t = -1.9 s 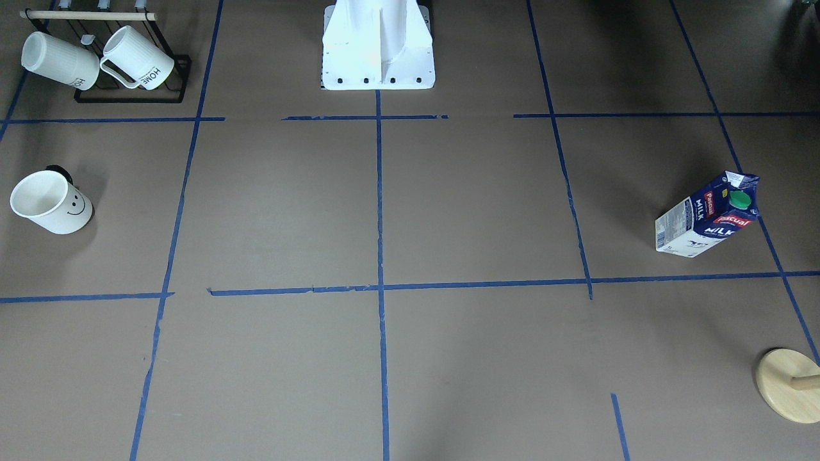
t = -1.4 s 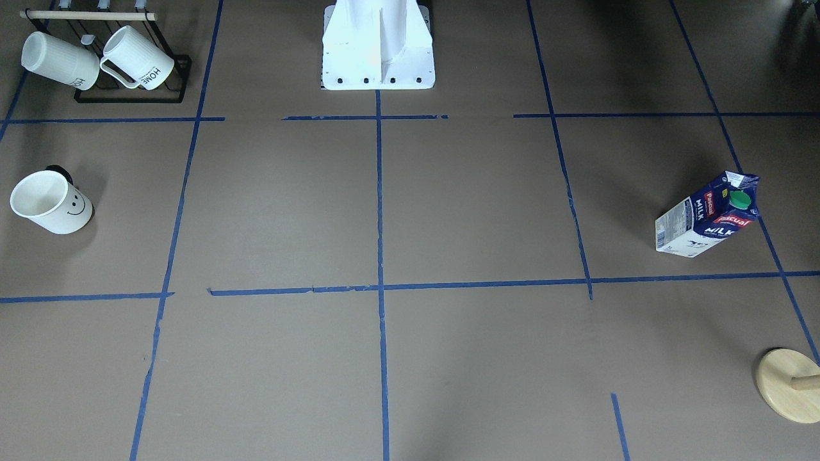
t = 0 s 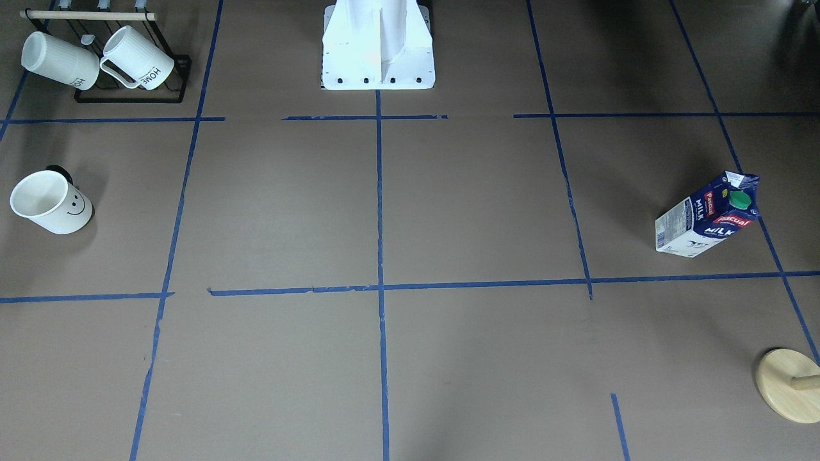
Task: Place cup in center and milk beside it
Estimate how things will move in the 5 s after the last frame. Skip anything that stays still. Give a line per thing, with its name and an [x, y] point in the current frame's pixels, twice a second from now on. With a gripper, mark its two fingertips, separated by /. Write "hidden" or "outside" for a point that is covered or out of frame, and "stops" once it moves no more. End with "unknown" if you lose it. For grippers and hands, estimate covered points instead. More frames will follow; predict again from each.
white mug with black handle: [53, 201] [53, 201] [53, 201] [108, 198] [218, 192] [297, 208] [370, 229] [375, 234] [370, 238] stops
robot's left gripper: outside outside outside outside outside outside outside outside outside outside/[818, 130] [809, 153]/[761, 142]
robot's right gripper: outside [17, 202]/outside [33, 209]/[5, 214] [49, 202]/[46, 202] [184, 196]/[181, 197] [331, 221]/[328, 222] [356, 232]/[353, 232] [351, 236]/[348, 236] [345, 240]/[342, 240] [354, 228]/[319, 231] [287, 204]/[239, 209]

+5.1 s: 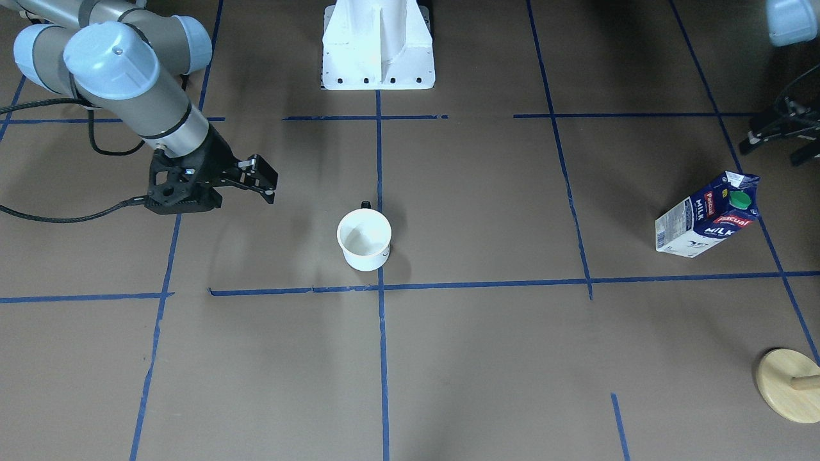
blue and white milk carton: [706, 215] [706, 215] [704, 216] [701, 217] [650, 214] [520, 205] [442, 204] [429, 214] [416, 223] stops
robot's left gripper: [789, 162]/[742, 152] [766, 184]/[716, 177] [751, 201]/[703, 194] [738, 207]/[703, 202] [712, 207]/[691, 206] [548, 184]/[527, 186] [448, 190]/[426, 193] [430, 211]/[408, 215] [428, 212]/[406, 216] [431, 209]/[399, 215] [469, 186]/[418, 192]
robot's right gripper: [271, 200]/[223, 205] [260, 199]/[212, 203] [258, 199]/[210, 204] [259, 199]/[212, 203] [237, 197]/[188, 201] [174, 201]/[123, 203] [151, 203]/[100, 206] [149, 202]/[98, 205] [150, 202]/[98, 205] [150, 202]/[98, 205] [141, 199]/[89, 202]

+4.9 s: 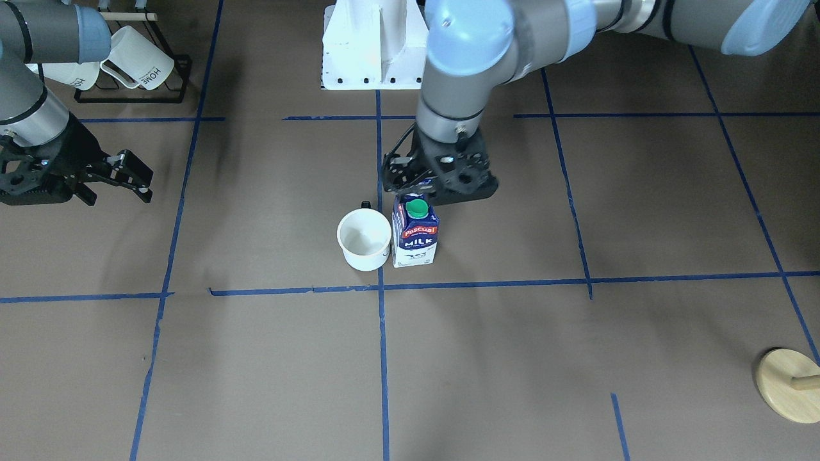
robot's left gripper: [450, 194]/[400, 202] [579, 166]/[528, 163] [768, 171]/[712, 163] outside outside outside outside outside stops
robot's right gripper: [147, 200]/[96, 203] [82, 196]/[28, 202] outside outside outside outside outside outside outside stops

